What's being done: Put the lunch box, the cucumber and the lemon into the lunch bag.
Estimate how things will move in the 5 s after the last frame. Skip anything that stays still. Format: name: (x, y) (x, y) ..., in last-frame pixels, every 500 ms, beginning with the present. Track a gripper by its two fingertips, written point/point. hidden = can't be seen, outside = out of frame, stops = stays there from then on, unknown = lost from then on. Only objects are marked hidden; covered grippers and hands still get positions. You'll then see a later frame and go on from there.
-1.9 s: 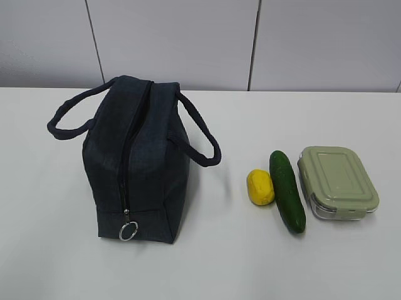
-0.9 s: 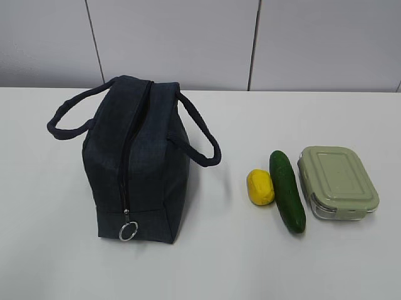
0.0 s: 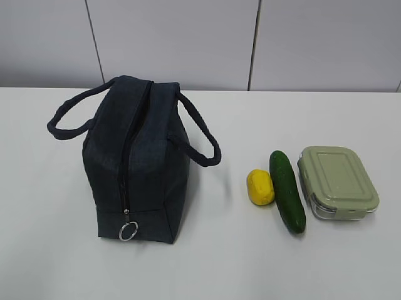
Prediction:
robot's right gripper: outside outside outside outside (391, 191)/outside (355, 158)/(378, 167) (361, 168)/(381, 180) (369, 152)/(383, 166) (373, 161)/(385, 177) (374, 158)/(387, 175) (358, 168)/(370, 182)

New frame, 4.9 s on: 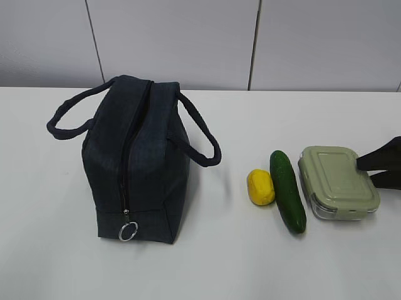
lunch box with green lid: (338, 182) (331, 182) (325, 183) (319, 183) (311, 184) (309, 187) stops
green cucumber: (287, 191) (286, 191) (280, 191) (273, 191) (265, 191) (261, 190) stops
yellow lemon: (261, 187) (260, 187) (254, 187) (248, 186) (240, 186) (236, 185) stops
robot's left gripper: outside outside outside outside outside outside outside outside outside (27, 124)/(45, 122) (89, 123)/(106, 123)
robot's right gripper: (362, 167)/(374, 181) (346, 172)/(357, 185) (337, 174)/(347, 187) (337, 172)/(348, 187) (322, 175)/(333, 187) (322, 176)/(332, 187) (323, 176)/(330, 184) stops

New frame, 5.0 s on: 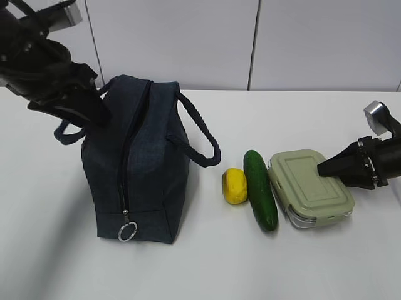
dark blue lunch bag: (135, 160) (131, 158) (109, 139) (92, 141) (89, 142) (88, 142) (88, 142) (97, 144) (111, 147) (109, 148) (104, 149)
lunch box with green lid: (311, 188) (311, 188) (310, 185) (306, 174) (303, 154) (277, 126) (226, 102) (197, 90) (179, 84) (171, 101) (168, 122)
robot's left gripper: (88, 122)/(105, 122) (92, 134)/(96, 134) (78, 107)/(78, 107) (59, 107)/(60, 107) (55, 107)/(55, 108) (53, 108)/(53, 108) (53, 108)/(54, 108) (63, 108)/(64, 108) (87, 108)/(88, 108) (92, 107)/(93, 107) (97, 106)/(98, 106)
robot's right gripper: (323, 174)/(329, 182) (322, 174)/(329, 182) (321, 170)/(328, 179) (321, 165)/(328, 174) (320, 141)/(327, 151) (291, 109)/(298, 118) (240, 85)/(248, 95) (200, 63)/(207, 75) (188, 54)/(196, 68) (184, 85)/(192, 96) (184, 109)/(193, 117)

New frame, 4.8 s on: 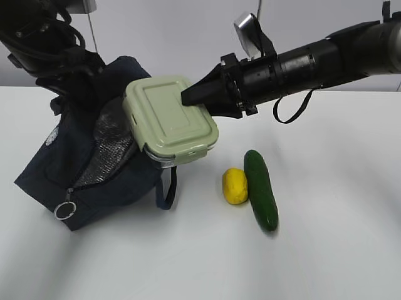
dark blue lunch bag: (101, 149) (109, 150) (118, 151) (119, 154) (110, 160) (102, 165) (101, 167) (101, 168) stops
lunch box with green lid: (170, 121) (164, 125) (157, 130) (145, 136) (128, 144) (111, 152) (112, 169) (113, 174) stops
robot's left gripper: (94, 107)/(94, 107) (102, 106)/(102, 106) (105, 106)/(106, 106) (111, 108)/(111, 108) (116, 116)/(117, 116) (122, 118)/(123, 118) (121, 119)/(121, 119) (121, 119)/(121, 119) (118, 120)/(118, 120) (115, 121)/(115, 121) (114, 121)/(114, 121)
robot's right gripper: (184, 100)/(192, 109) (175, 114)/(184, 122) (168, 114)/(177, 123) (150, 111)/(160, 119) (132, 114)/(144, 121) (115, 132)/(128, 138) (108, 130)/(122, 139) (140, 124)/(151, 134) (204, 107)/(217, 115) (249, 145)/(269, 144) (247, 161)/(267, 159)

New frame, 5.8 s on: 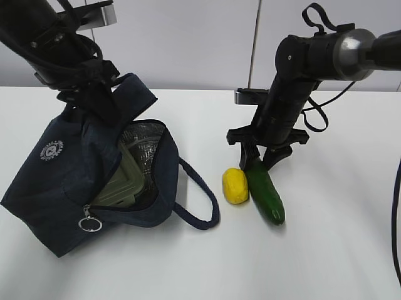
green cucumber: (263, 188) (260, 154) (227, 130) (194, 138) (161, 151) (138, 158) (123, 163) (120, 175) (117, 189) (116, 194) (116, 195)
robot's right gripper: (245, 170)/(263, 169) (247, 148)/(261, 147) (212, 110)/(225, 111) (181, 116)/(193, 120) (141, 125)/(153, 129) (127, 121)/(138, 126) (116, 118)/(124, 126) (109, 118)/(121, 132) (130, 109)/(142, 127) (191, 114)/(205, 128) (231, 158)/(255, 159)

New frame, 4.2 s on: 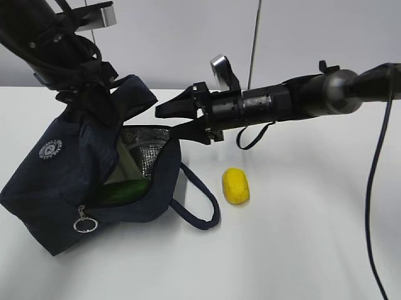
yellow lemon: (236, 186) (236, 186) (236, 186) (236, 186) (236, 186) (233, 181) (210, 148) (175, 124) (155, 131) (150, 137) (147, 150)
robot's right gripper: (159, 113)/(171, 130) (211, 128)/(230, 136) (229, 168)/(255, 166) (226, 172)/(251, 168) (225, 183)/(249, 179) (227, 192)/(243, 190) (210, 146)/(223, 146) (172, 122)/(183, 126) (149, 133)/(159, 139) (143, 136)/(157, 145) (142, 135)/(157, 145)

